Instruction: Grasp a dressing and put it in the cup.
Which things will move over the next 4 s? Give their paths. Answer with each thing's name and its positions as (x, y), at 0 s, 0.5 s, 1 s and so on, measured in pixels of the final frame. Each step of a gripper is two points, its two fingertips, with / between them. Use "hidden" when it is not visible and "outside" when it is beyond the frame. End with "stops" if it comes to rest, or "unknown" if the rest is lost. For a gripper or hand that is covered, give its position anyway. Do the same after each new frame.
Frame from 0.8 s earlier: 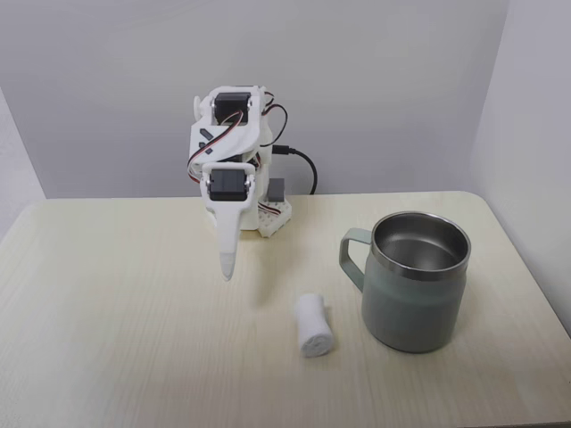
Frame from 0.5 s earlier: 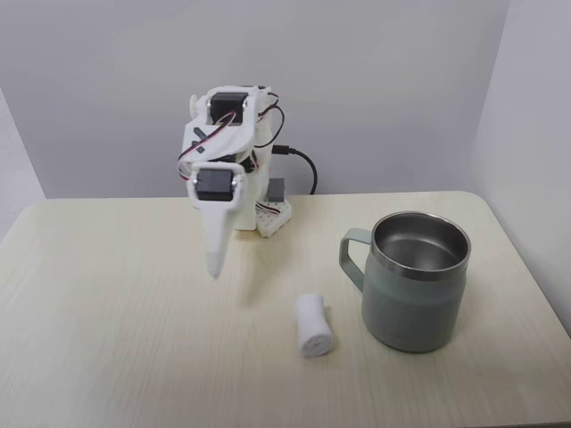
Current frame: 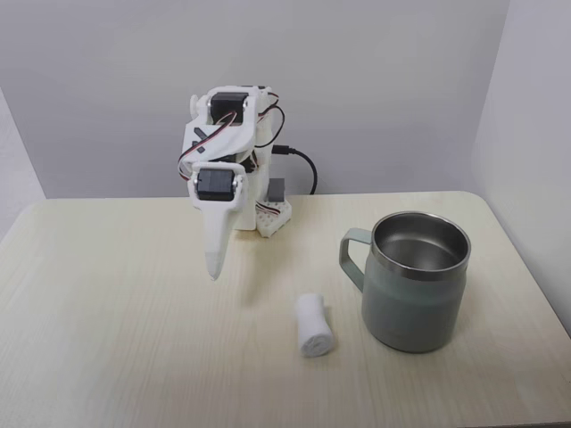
white rolled dressing: (313, 325) (313, 325) (313, 325) (312, 325) (301, 323) (293, 268) (337, 191) (410, 203) (408, 258)
white robot gripper: (214, 279)/(216, 276) (234, 287)/(259, 287) (254, 296)/(301, 298) (272, 310)/(335, 314) (278, 332)/(322, 333) (282, 273)/(310, 277) (324, 193)/(355, 197) (397, 202)/(433, 202) (401, 220)/(456, 214)

